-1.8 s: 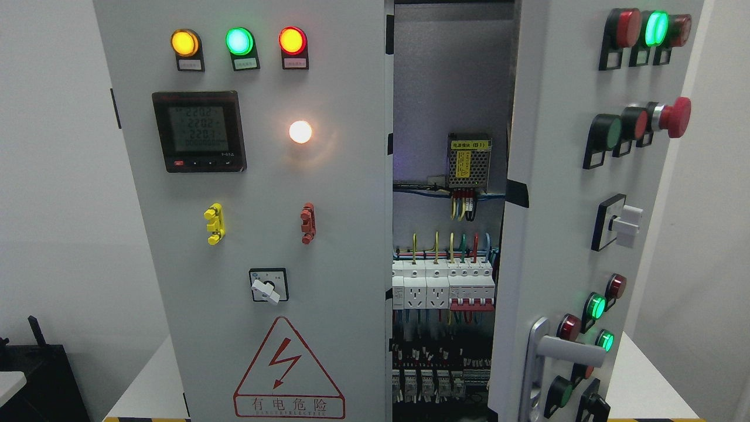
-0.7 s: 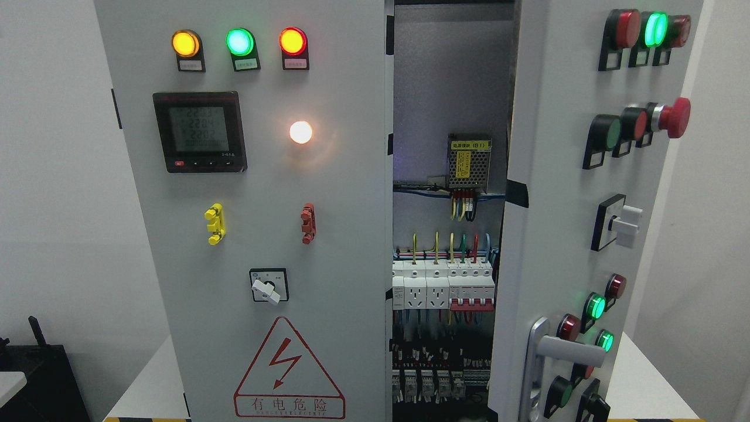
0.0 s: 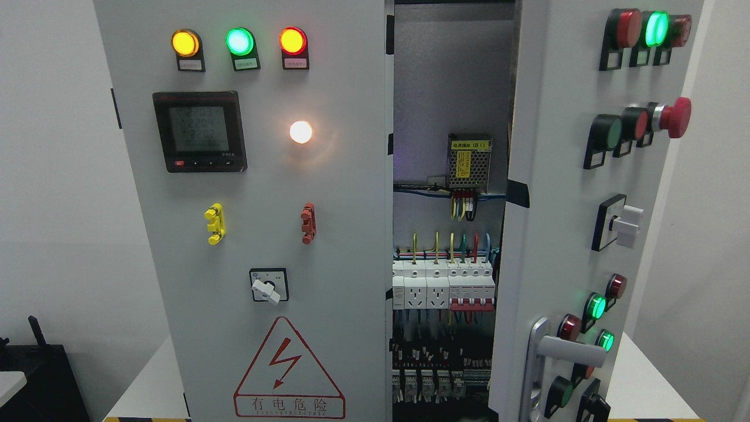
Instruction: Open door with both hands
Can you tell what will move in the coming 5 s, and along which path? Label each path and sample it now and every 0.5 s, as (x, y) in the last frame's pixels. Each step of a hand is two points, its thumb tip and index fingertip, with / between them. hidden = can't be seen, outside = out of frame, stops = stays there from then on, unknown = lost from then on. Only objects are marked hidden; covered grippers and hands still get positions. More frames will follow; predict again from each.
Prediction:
left robot hand: outside outside outside outside (36, 409)/(154, 408) (34, 342)/(163, 349) (45, 307)/(173, 325) (42, 290)/(175, 307) (78, 254)/(208, 278) (115, 218)/(243, 248) (152, 183)/(277, 218)

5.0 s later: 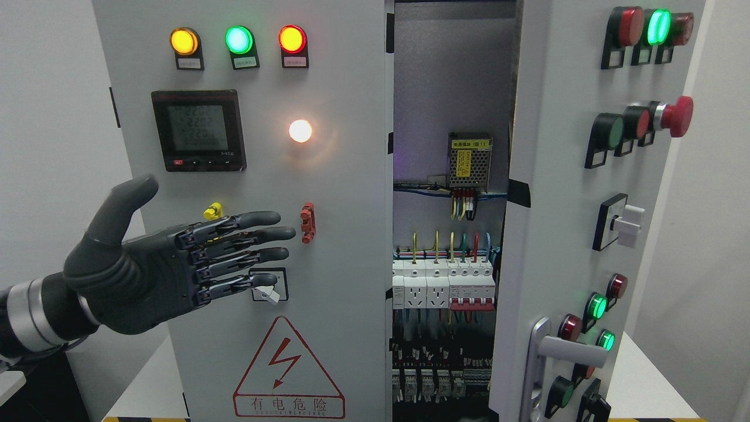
grey cabinet door with handle and buttons: (588, 211) (588, 211) (588, 211) (588, 211) (588, 211) (591, 211) (606, 211) (631, 211) (664, 213) (694, 218) (704, 222)
left robot hand: (152, 182)/(278, 217) (244, 181)/(353, 223) (331, 182)/(428, 230) (388, 172)/(480, 222) (435, 158)/(523, 208) (465, 143)/(552, 197) (492, 139)/(581, 196) (522, 140)/(617, 201) (566, 148)/(666, 209) (628, 169)/(731, 229) (698, 183)/(749, 247)

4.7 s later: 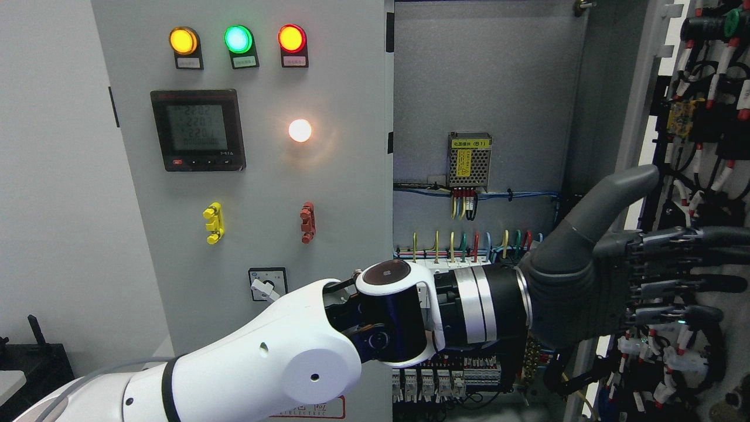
left robot hand: (655, 173)/(749, 237) (730, 190)/(749, 254) (742, 184)/(749, 249) (726, 177)/(749, 235) (743, 192)/(749, 253) (749, 203)/(749, 264) (620, 223)/(653, 271) (489, 243)/(556, 277) (389, 314)/(463, 343) (303, 411)/(374, 420) outside

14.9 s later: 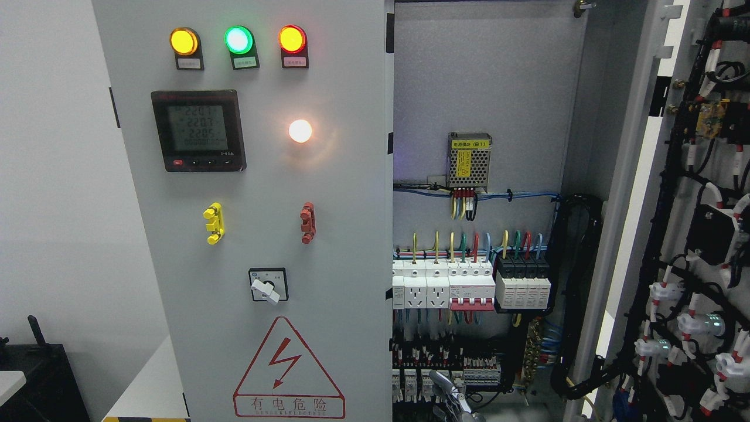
right robot hand: (466, 415)/(432, 374) (461, 385)/(429, 352) (455, 367)/(427, 341) (450, 357)/(423, 336) (446, 348)/(418, 331) (441, 340)/(413, 325) (436, 334)/(407, 321) (438, 331)/(409, 319) (435, 332)/(404, 320) (432, 334)/(400, 322) (430, 331)/(396, 320)

